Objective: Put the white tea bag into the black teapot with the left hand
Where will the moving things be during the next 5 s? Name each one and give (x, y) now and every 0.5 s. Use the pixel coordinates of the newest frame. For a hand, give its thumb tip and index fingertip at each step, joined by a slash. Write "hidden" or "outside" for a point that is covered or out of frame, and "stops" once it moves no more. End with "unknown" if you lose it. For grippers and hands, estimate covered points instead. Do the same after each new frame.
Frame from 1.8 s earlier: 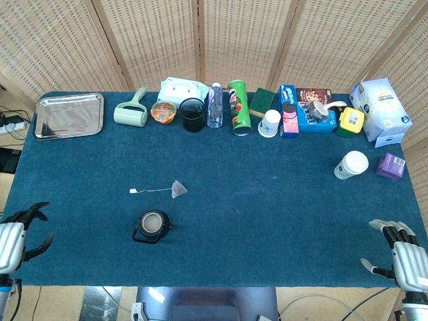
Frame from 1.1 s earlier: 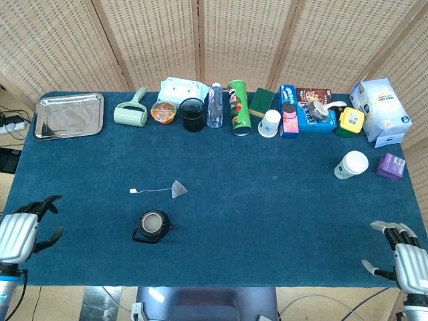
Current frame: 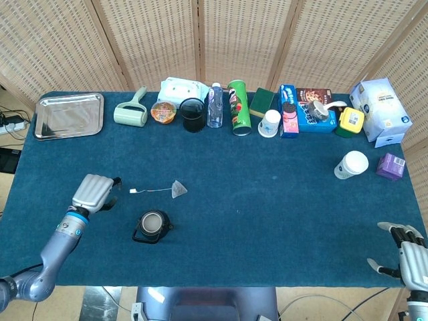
white tea bag: (177, 190) (177, 190) (177, 190) (177, 190) (177, 190) (177, 190) (177, 190) (177, 190) (174, 189) (152, 189) (161, 196)
left robot hand: (116, 198)/(120, 187) (123, 195)/(126, 186) (128, 197)/(131, 187) (132, 195)/(134, 187) (132, 194)/(135, 188) (133, 193)/(135, 189) (134, 192)/(136, 189) (134, 190)/(135, 186) (132, 186)/(133, 182) (132, 182)/(133, 178) (139, 187)/(140, 183)
right robot hand: (368, 259)/(378, 224) (370, 259)/(381, 225) (370, 259)/(381, 225) (373, 260)/(385, 226) (375, 261)/(387, 227) (376, 262)/(388, 228) (377, 262)/(389, 229) (376, 262)/(389, 229) (375, 263)/(388, 229) (377, 265)/(390, 231) (375, 268)/(389, 234)

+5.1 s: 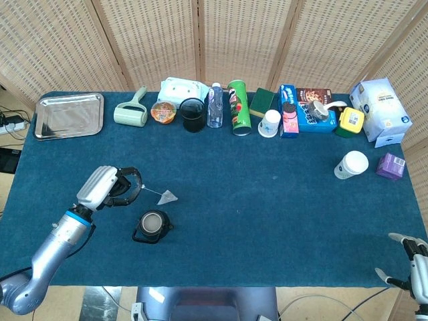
white tea bag: (166, 197) (144, 218) (156, 214) (159, 216) (152, 222) stops
left robot hand: (140, 188)/(141, 184) (143, 199)/(144, 195) (143, 204)/(144, 200) (140, 209)/(141, 205) (136, 213)/(137, 209) (135, 218)/(137, 214) (130, 213)/(131, 209) (116, 208)/(117, 204) (107, 211)/(108, 207) (108, 221)/(115, 189) (116, 220)/(132, 201)

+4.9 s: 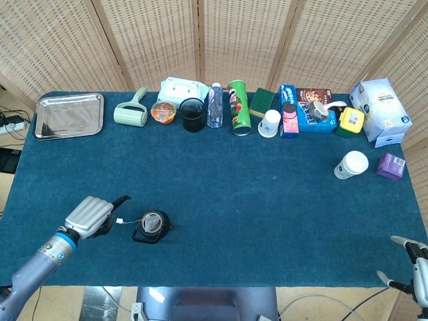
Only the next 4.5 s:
left robot hand: (115, 218)/(130, 198) (119, 229)/(140, 215) (126, 230)/(147, 217) (132, 233)/(151, 222) (134, 234)/(154, 220) (134, 233)/(154, 217) (129, 225)/(150, 203) (112, 206)/(132, 175) (74, 196)/(74, 164) (47, 214)/(41, 183)
right robot hand: (377, 272)/(391, 237) (379, 272)/(393, 239) (381, 274)/(395, 240) (383, 274)/(398, 241) (384, 275)/(400, 243) (385, 275)/(401, 243) (382, 274)/(398, 241) (374, 268)/(388, 234) (368, 262)/(380, 227) (366, 258)/(377, 223)

